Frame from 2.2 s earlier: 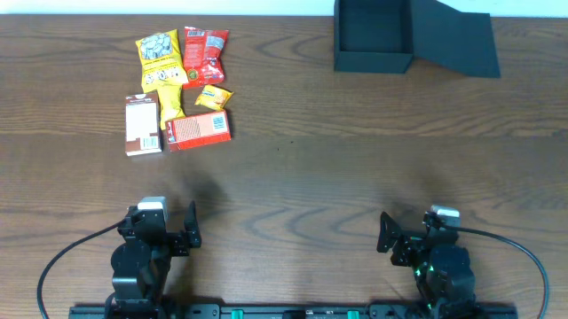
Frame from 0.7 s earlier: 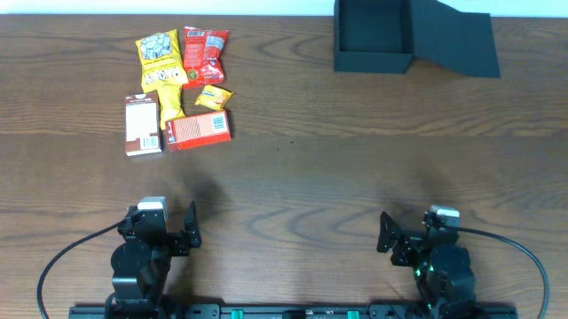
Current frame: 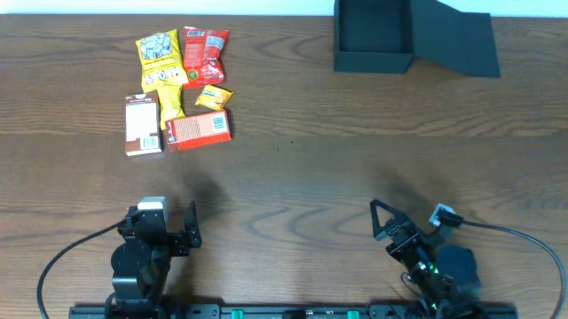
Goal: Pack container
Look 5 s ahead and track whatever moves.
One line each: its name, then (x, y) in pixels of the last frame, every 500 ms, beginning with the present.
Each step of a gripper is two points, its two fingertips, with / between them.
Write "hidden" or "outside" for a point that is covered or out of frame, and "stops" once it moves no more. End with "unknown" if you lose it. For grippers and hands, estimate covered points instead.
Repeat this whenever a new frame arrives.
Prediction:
black box with hinged lid: (414, 36) (414, 36) (414, 36) (413, 41) (413, 45) (412, 51) (412, 55) (412, 55) (412, 55) (407, 62) (366, 76)
robot's right gripper: (374, 203)/(392, 219) (357, 178)/(380, 193) (357, 62)/(376, 87) (364, 10)/(374, 32) (368, 26)/(379, 49) (365, 51)/(383, 70) (341, 63)/(368, 72) (333, 71)/(350, 70) (342, 73)/(349, 72) (344, 89)/(344, 89) (310, 123)/(310, 123)

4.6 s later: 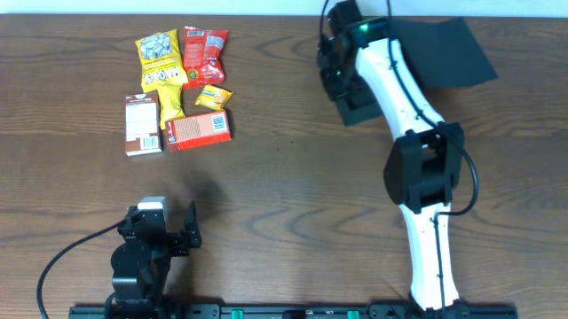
black box with hinged lid: (406, 65) (356, 79) (319, 88) (317, 89) (303, 90) (288, 92) stops
robot's left gripper: (148, 204)/(192, 203) (148, 204)/(192, 203) (148, 204)/(192, 203) (148, 204)/(192, 203) (148, 204)/(192, 203) (148, 204)/(192, 203) (148, 204)/(192, 203) (148, 204)/(192, 203) (148, 204)/(192, 203) (191, 202)/(219, 200) (186, 181)/(220, 179)
robot's right gripper: (339, 96)/(339, 96) (303, 129)/(303, 129) (298, 147)/(298, 147) (302, 150)/(302, 150) (304, 156)/(304, 156) (306, 157)/(306, 157) (301, 172)/(302, 142) (299, 137)/(308, 80) (307, 94)/(356, 55) (347, 65)/(402, 39) (375, 49)/(427, 29)

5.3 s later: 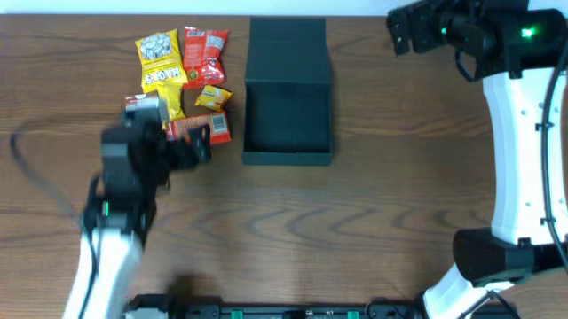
red snack bag: (204, 58) (204, 58) (204, 58) (207, 58) (209, 55) (231, 68) (270, 94) (282, 106) (278, 112) (276, 118) (272, 123)
robot's left gripper: (164, 120)/(206, 116) (161, 47)/(202, 48) (179, 49)/(215, 51) (196, 48)/(225, 51) (206, 46)/(215, 47) (204, 23)/(205, 23) (263, 60)/(264, 60) (275, 98)/(276, 98) (282, 103)/(283, 103) (271, 102)/(287, 108) (296, 111)/(296, 111)
robot's right gripper: (391, 18)/outside (413, 11)/outside (412, 26)/(465, 13) (421, 23)/(475, 12) (424, 23)/(478, 12) (428, 16)/(483, 5) (472, 12)/(530, 9) (478, 21)/(534, 25) (475, 27)/(530, 31) stops

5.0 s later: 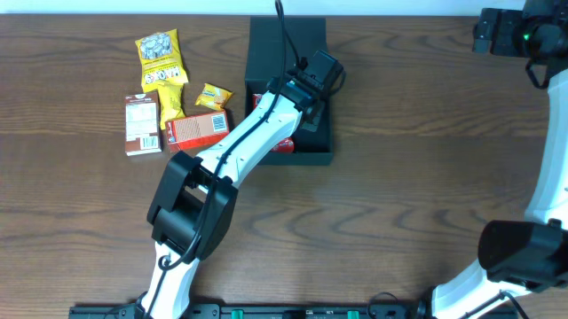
robot's left gripper: (295, 111)/(296, 111) (287, 122)/(288, 123) (293, 103)/(294, 103) (169, 38)/(210, 30) (142, 54)/(178, 45) (153, 64)/(178, 57) (162, 59)/(163, 59) (140, 55)/(169, 47) (120, 101)/(152, 96) (116, 112)/(151, 105) (122, 120)/(162, 114)
robot's right gripper: (475, 27)/(530, 31) (475, 27)/(530, 31) (475, 26)/(530, 30) (470, 24)/(524, 28) (468, 29)/(521, 33) (466, 30)/(518, 34) (466, 29)/(517, 35) (466, 29)/(517, 35) (471, 14)/(525, 16) (467, 26)/(522, 22) (465, 27)/(519, 23)

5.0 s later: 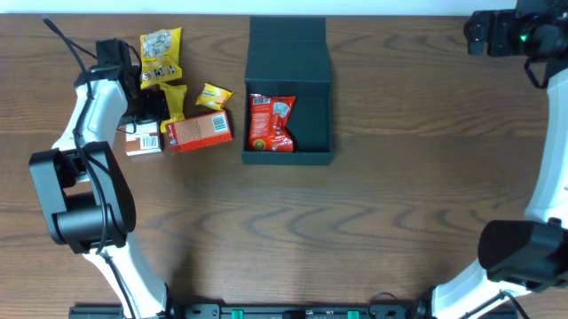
brown and white carton: (143, 124) (143, 123) (138, 115) (143, 86) (251, 88) (305, 117) (311, 121) stops
robot's left gripper: (122, 121)/(162, 114) (125, 126)/(163, 121) (133, 123)/(154, 120) (122, 72)/(145, 68) (260, 78)/(283, 80) (297, 114)/(321, 114) (293, 113)/(323, 112) (176, 64)/(207, 52) (146, 59)/(181, 48) (143, 54)/(180, 44) (144, 54)/(180, 44)
robot's right gripper: (465, 26)/(519, 23) (465, 22)/(518, 20) (464, 16)/(516, 16) (466, 12)/(519, 10) (486, 12)/(542, 13) (488, 14)/(544, 16) (491, 17)/(536, 19) (393, 65)/(393, 65) (300, 114)/(300, 114) (305, 122)/(305, 122) (303, 129)/(303, 129)

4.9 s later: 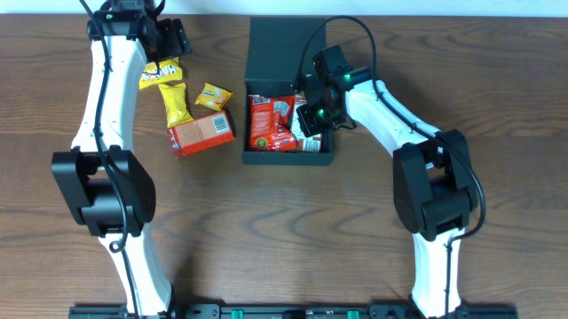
large yellow snack bag: (161, 58) (161, 58) (161, 58) (161, 58) hidden hidden (256, 93) hidden hidden (267, 120) (267, 120)
robot's left gripper: (144, 54)/(180, 44) (144, 56)/(182, 51) (128, 35)/(171, 36) (138, 52)/(175, 52) (160, 56)/(161, 56) (148, 21)/(149, 21) (247, 84)/(248, 84) (262, 107)/(263, 107) (271, 122)/(272, 121) (256, 112)/(287, 108) (142, 33)/(186, 11)
robot's right gripper: (303, 130)/(303, 130) (300, 79)/(300, 79) (306, 51)/(333, 42) (321, 52)/(353, 44) (322, 49)/(353, 42) (393, 19)/(428, 20) (463, 25)/(497, 34) (464, 35)/(497, 45) (463, 38)/(496, 47) (463, 38)/(496, 47) (390, 46)/(390, 46)

